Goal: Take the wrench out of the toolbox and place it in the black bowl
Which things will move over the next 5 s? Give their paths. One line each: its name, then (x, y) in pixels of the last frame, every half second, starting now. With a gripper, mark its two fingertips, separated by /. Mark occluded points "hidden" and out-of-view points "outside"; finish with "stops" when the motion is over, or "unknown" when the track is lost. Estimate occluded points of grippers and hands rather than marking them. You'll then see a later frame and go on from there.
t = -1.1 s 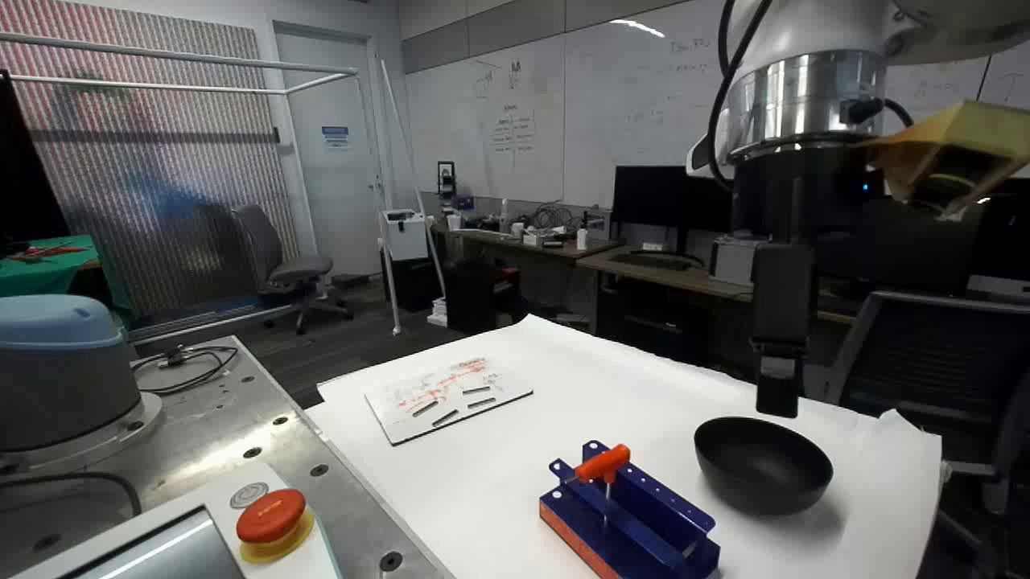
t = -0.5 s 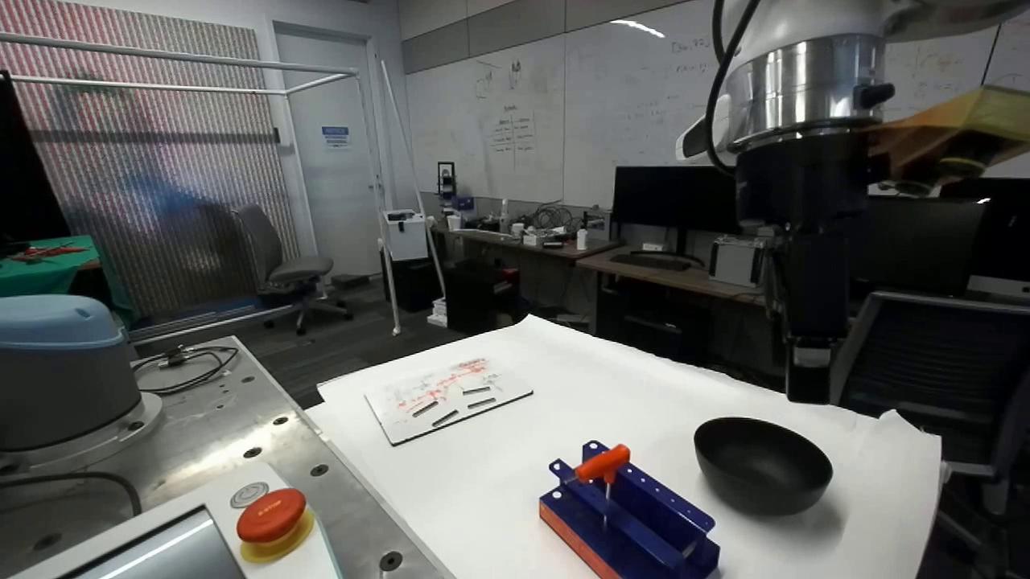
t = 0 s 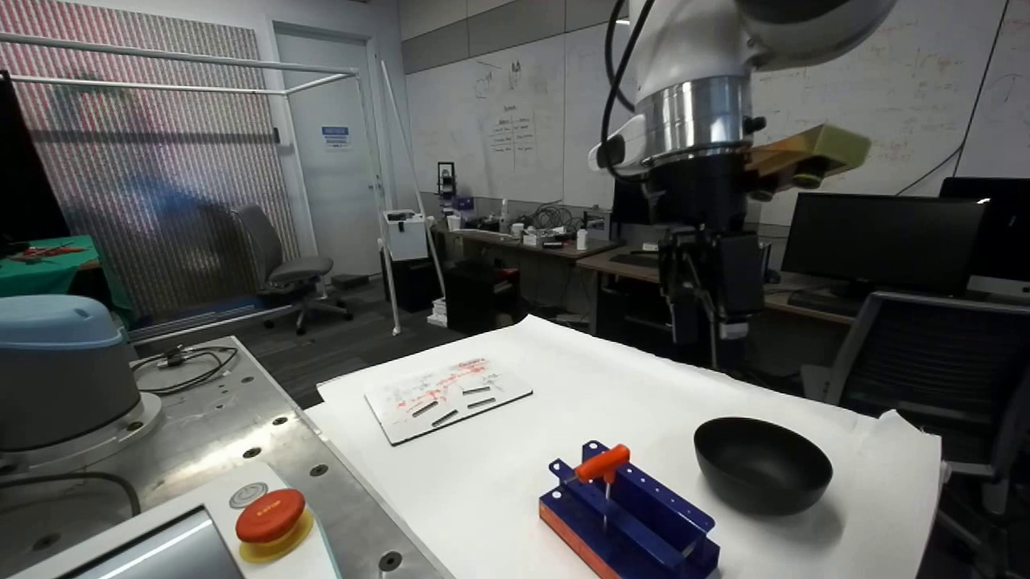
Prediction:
orange T-handle wrench: (603, 478) (603, 477) (595, 474) (590, 472) (584, 469) (580, 467) (581, 468) (582, 469) (581, 459) (595, 424) (644, 370)
gripper: (688, 342)/(729, 366) (623, 433)/(678, 463) (590, 477)/(661, 497) (558, 428)/(632, 431) (567, 396)/(634, 403) (577, 419)/(632, 445) (576, 439)/(603, 478) (584, 460)/(590, 476) (586, 460)/(590, 471) (583, 412)/(587, 422) (608, 304)/(610, 313)

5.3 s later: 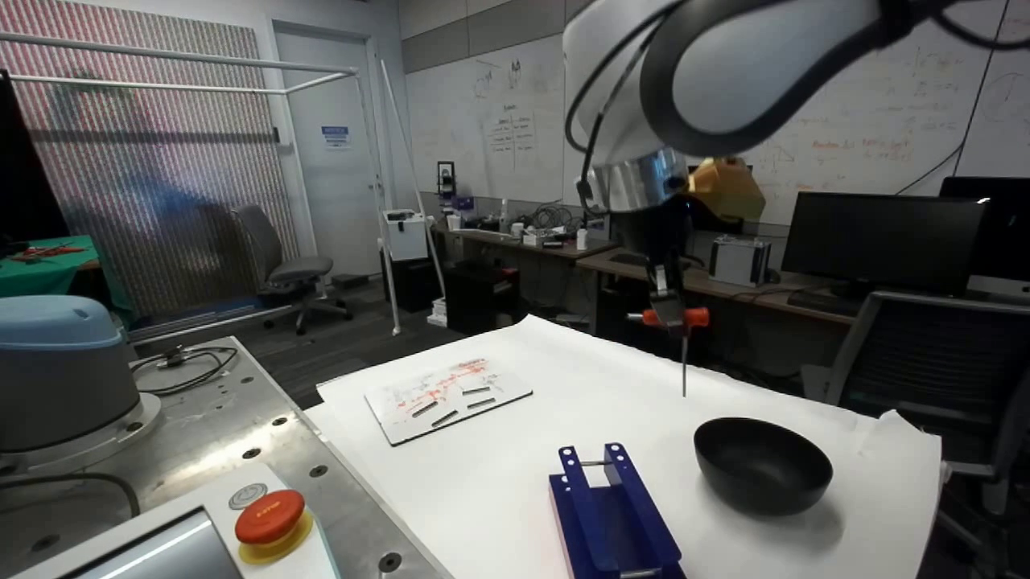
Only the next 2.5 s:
orange T-handle wrench: (676, 335) (740, 398) (715, 435) (710, 448) stops
gripper: (679, 325)/(680, 335) (749, 383)/(746, 394) (770, 407)/(763, 424) (769, 393)/(745, 436) (736, 348)/(705, 379) (723, 284)/(692, 299)

